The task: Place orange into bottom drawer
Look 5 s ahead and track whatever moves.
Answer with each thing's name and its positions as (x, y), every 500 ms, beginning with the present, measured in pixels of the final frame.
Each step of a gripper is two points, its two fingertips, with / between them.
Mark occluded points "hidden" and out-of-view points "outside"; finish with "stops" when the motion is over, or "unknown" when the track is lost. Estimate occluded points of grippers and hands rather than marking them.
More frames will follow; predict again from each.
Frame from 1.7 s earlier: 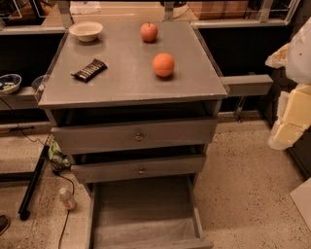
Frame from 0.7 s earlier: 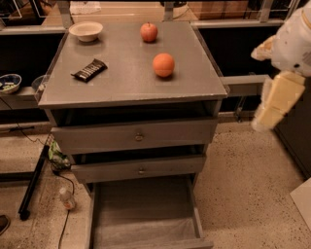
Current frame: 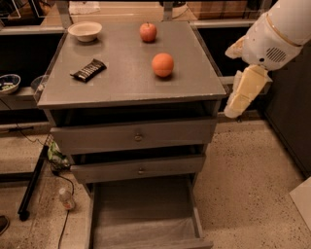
robot gripper: (230, 113)/(227, 54) (221, 110)/(220, 56) (208, 103)/(209, 53) (192, 92)/(194, 49) (186, 88)/(189, 49) (185, 87)/(189, 50) (183, 85)/(188, 50) (179, 81)/(185, 48) (174, 74)/(182, 41) (168, 75)/(176, 42) (159, 76)/(168, 44)

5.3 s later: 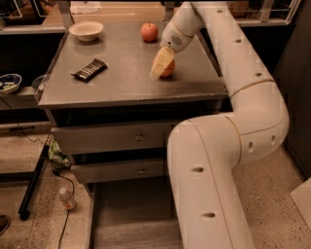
orange: (163, 65) (163, 65) (163, 65) (163, 67) (163, 68) (164, 68) (167, 68) (172, 63) (177, 57) (186, 47) (196, 38)
robot gripper: (154, 77)/(162, 46) (150, 78)/(160, 47) (149, 78)/(160, 47) (149, 75)/(158, 52) (149, 73)/(157, 54) (150, 73)/(158, 54) (153, 71)/(161, 53) (158, 67)/(166, 48) (162, 61)/(171, 42) (169, 51)/(180, 30) (178, 40)/(190, 18)

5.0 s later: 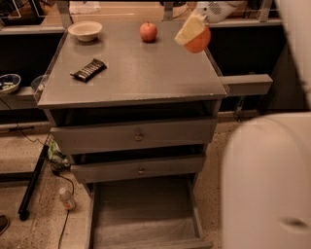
orange: (196, 38) (210, 30) (213, 37) (210, 43) (208, 49) (208, 61) (210, 77) (211, 104) (210, 109) (203, 129) (200, 145)
robot gripper: (178, 40)/(190, 18) (189, 29)/(199, 10) (192, 37)/(200, 20) (190, 42)/(198, 26) (188, 49)/(197, 33) (188, 62)/(197, 45) (190, 78)/(198, 61) (192, 107)/(199, 88) (190, 111)/(197, 92) (182, 131)/(191, 111) (178, 147)/(189, 127)

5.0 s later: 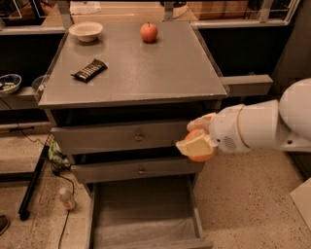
orange: (200, 145) (195, 156) (192, 157) (189, 157) (184, 161) (179, 162) (178, 162) (176, 164) (173, 164) (171, 168) (168, 178)
robot gripper: (178, 147)/(189, 127) (175, 157)/(185, 138) (173, 158)/(183, 141) (171, 158)/(180, 141) (166, 162)/(175, 145) (162, 163)/(172, 147) (161, 162)/(171, 148) (160, 163)/(169, 149) (158, 163)/(168, 150) (157, 166)/(167, 154) (155, 176)/(165, 164)

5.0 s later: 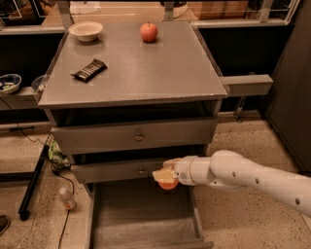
orange: (168, 178) (166, 182) (161, 191) (158, 196) (157, 197) (156, 195) (155, 195) (154, 197) (154, 200) (154, 201) (154, 204)
robot gripper: (155, 176)/(165, 164) (153, 178)/(163, 167) (149, 187)/(159, 176) (146, 192)/(157, 182) (145, 194)/(156, 183) (143, 191)/(155, 182) (143, 191)/(155, 181) (143, 193)/(155, 184) (143, 196)/(155, 188) (144, 197)/(155, 189) (144, 200)/(155, 192)

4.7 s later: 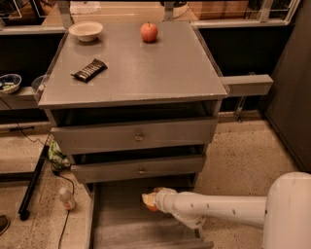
orange: (154, 202) (154, 205) (155, 209) (155, 212) (155, 214) (154, 216) (153, 218) (152, 219) (152, 222) stops
robot gripper: (144, 197)/(155, 190) (144, 201)/(156, 193) (145, 204)/(156, 197) (145, 207)/(157, 200) (145, 210)/(157, 202) (145, 212)/(157, 205) (144, 213)/(156, 206) (143, 214)/(155, 208) stops

